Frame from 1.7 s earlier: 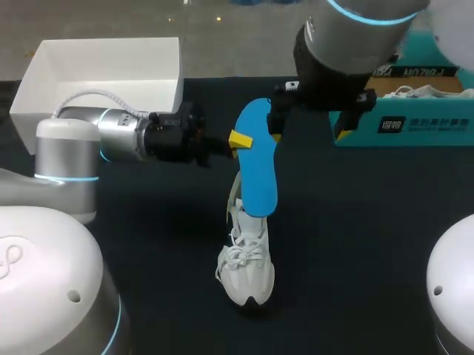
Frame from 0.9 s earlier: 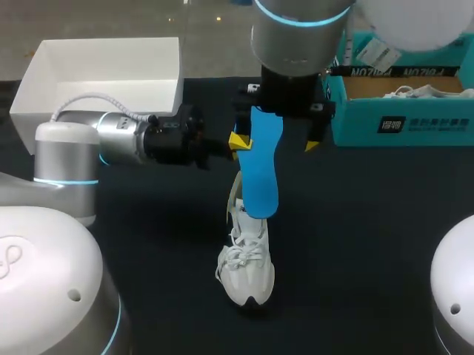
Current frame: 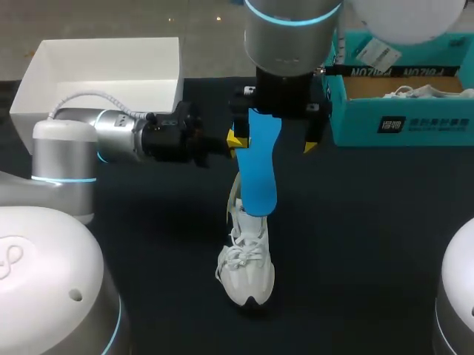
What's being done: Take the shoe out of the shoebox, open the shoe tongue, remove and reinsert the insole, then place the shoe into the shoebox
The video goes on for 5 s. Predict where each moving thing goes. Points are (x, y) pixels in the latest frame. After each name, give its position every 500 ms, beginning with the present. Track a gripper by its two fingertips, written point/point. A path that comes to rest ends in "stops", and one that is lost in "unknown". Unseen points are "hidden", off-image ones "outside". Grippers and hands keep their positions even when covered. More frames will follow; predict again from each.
blue and black insole: (258, 155) (257, 156) (255, 157) (253, 157) (253, 158) (253, 160) (250, 165) (247, 160) (244, 154) (240, 137) (239, 127)
robot's left gripper: (250, 146)/(249, 144) (249, 146)/(248, 144) (245, 147)/(244, 145) (245, 147)/(245, 145) (246, 149)/(245, 147) (245, 150)/(244, 148) (244, 154)/(243, 152) (243, 156)/(242, 153) (237, 150)/(236, 149) (232, 138)/(232, 138) (231, 136)/(231, 137)
robot's right gripper: (249, 146)/(302, 149) (253, 141)/(304, 151) (277, 148)/(323, 168) (287, 154)/(324, 180) (290, 153)/(317, 182) (297, 153)/(314, 185) (302, 145)/(312, 174) (308, 132)/(314, 162) stops

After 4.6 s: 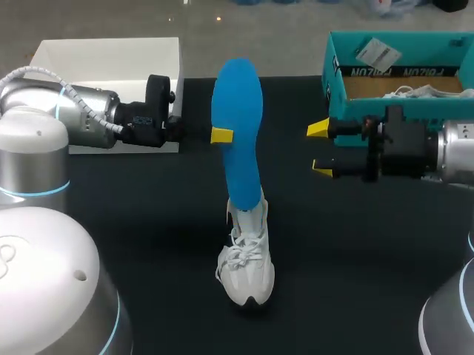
blue and black insole: (239, 132) (239, 126) (239, 124) (241, 132) (237, 136) (239, 132) (243, 130) (251, 138) (254, 141) (258, 143) (263, 143)
robot's left gripper: (232, 135)/(232, 136) (231, 134)/(231, 135) (232, 134)/(232, 136) (234, 135)/(234, 138) (230, 133)/(230, 137) (230, 127)/(230, 130) (237, 125)/(237, 128) (244, 132)/(244, 134) (248, 135)/(248, 137) (252, 135)/(252, 137) (258, 135)/(258, 137)
robot's right gripper: (308, 133)/(313, 163) (307, 133)/(313, 163) (308, 134)/(313, 164) (308, 133)/(313, 163) (307, 133)/(313, 163) (307, 133)/(313, 163) (307, 133)/(313, 163) (307, 133)/(313, 162) (291, 126)/(296, 147) (270, 138)/(273, 149) (261, 139)/(263, 145)

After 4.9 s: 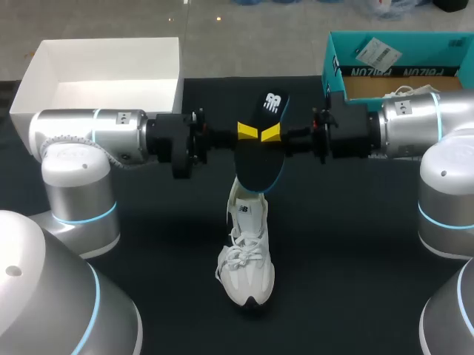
blue and black insole: (263, 143) (264, 143) (270, 139) (277, 136) (276, 132) (275, 127) (272, 124) (272, 120) (265, 114) (258, 108) (250, 106)
robot's left gripper: (257, 135)/(257, 137) (258, 135)/(258, 140) (210, 134)/(203, 160) (151, 143)/(135, 171) (117, 153)/(99, 182) (113, 143)/(97, 171) (113, 131)/(100, 158) (119, 127)/(104, 156) stops
robot's right gripper: (262, 138)/(264, 146) (262, 142)/(262, 144) (272, 140)/(272, 142) (278, 136)/(278, 138) (274, 133)/(275, 135) (273, 128)/(274, 129) (269, 129)/(269, 130) (272, 124)/(273, 125) (266, 125)/(267, 126) (254, 122)/(254, 122) (250, 114)/(251, 114)

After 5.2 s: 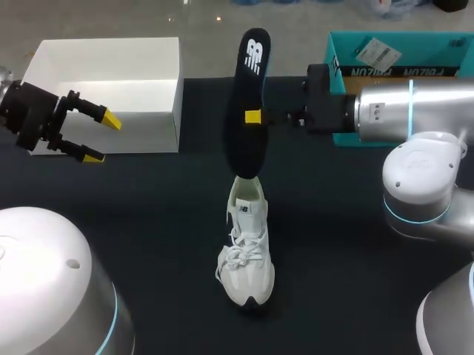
blue and black insole: (247, 106) (234, 109) (232, 118) (231, 126) (231, 128) (233, 129) (226, 135) (225, 140) (226, 144) (233, 137) (240, 127)
robot's right gripper: (246, 118)/(247, 118) (233, 121)/(234, 120) (229, 124)/(230, 124) (230, 136)/(230, 135) (230, 150)/(231, 150) (232, 139)/(232, 138) (219, 145)/(219, 145) (224, 149)/(225, 149) (225, 156)/(226, 156) (224, 140)/(225, 139) (228, 150)/(229, 150)

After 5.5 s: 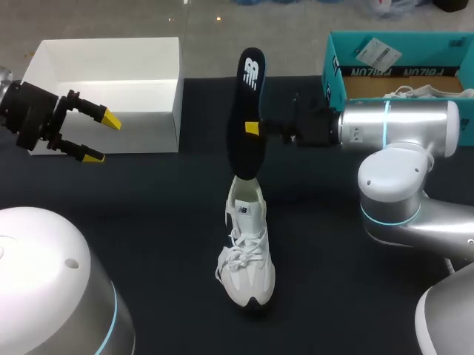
blue and black insole: (247, 117) (256, 127) (264, 137) (261, 118) (266, 142) (255, 123) (246, 128) (246, 145) (245, 161) (246, 169) (248, 176)
robot's right gripper: (247, 127)/(248, 127) (261, 138)/(262, 137) (262, 149)/(263, 148) (260, 129)/(260, 129) (264, 155)/(264, 154) (252, 133)/(253, 132) (244, 141)/(245, 141) (246, 160)/(246, 160) (244, 178)/(244, 177) (245, 186)/(246, 184) (245, 172)/(247, 169)

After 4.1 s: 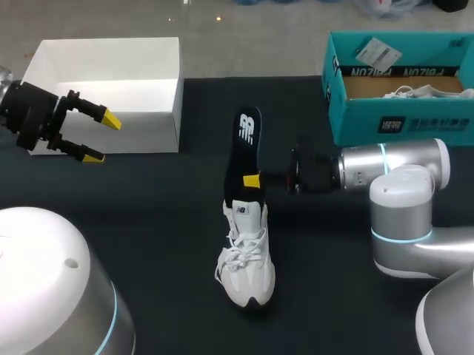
blue and black insole: (245, 164) (247, 171) (248, 177) (249, 182) (247, 184) (247, 194) (247, 203) (247, 205) (247, 216) (248, 219) (248, 224)
robot's right gripper: (244, 181)/(244, 181) (244, 184)/(246, 180) (246, 173)/(247, 172) (250, 189)/(250, 188) (249, 174)/(249, 173) (249, 192)/(250, 192) (248, 189)/(250, 184) (251, 181)/(252, 181) (253, 194)/(253, 194) (250, 193)/(254, 188) (248, 192)/(249, 191)

